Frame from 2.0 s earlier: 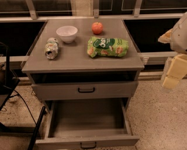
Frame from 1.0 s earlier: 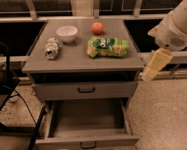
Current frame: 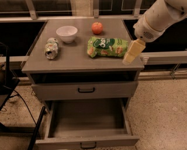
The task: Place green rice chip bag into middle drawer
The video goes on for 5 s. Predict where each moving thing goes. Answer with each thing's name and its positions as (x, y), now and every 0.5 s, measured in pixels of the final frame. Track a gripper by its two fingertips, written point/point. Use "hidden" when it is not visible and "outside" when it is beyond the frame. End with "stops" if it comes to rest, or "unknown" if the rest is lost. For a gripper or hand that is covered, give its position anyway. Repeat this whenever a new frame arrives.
green rice chip bag: (108, 47) (108, 47) (108, 47) (108, 47) (108, 47) (108, 47) (107, 47) (107, 47) (106, 47) (106, 47) (105, 44)
robot gripper: (125, 64)/(124, 57) (126, 61)/(125, 55) (124, 58)/(123, 51) (120, 57)/(120, 49) (116, 57)/(115, 47) (113, 59)/(113, 47) (112, 58)/(110, 46) (111, 54)/(110, 47) (111, 51)/(110, 47) (111, 51)/(110, 47) (110, 47)/(110, 44)

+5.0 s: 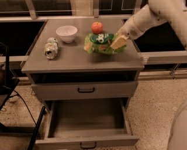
green rice chip bag: (105, 44) (107, 40) (108, 46) (108, 47) (107, 54) (104, 65) (96, 79) (90, 82) (88, 88) (88, 96) (87, 107)
robot gripper: (110, 47)/(110, 44) (113, 44)/(112, 40) (115, 49)/(114, 45) (114, 50)/(114, 46) (114, 57)/(113, 53) (112, 69)/(112, 64) (105, 85)/(107, 78) (100, 89)/(103, 79) (98, 94)/(101, 84) (97, 102)/(100, 91) (95, 113)/(98, 100)

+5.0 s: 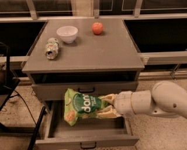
green rice chip bag: (87, 107) (88, 115) (89, 118) (89, 120) (90, 121) (91, 122) (91, 123) (90, 122) (89, 121) stops
robot gripper: (95, 113)/(98, 100) (96, 121)/(98, 109) (96, 123)/(98, 112) (96, 124)/(97, 113) (96, 125)/(98, 114) (97, 126)/(98, 116) (97, 127)/(98, 117) (96, 126)/(97, 116) (95, 124)/(96, 115) (94, 124)/(95, 115) (93, 124)/(94, 116)

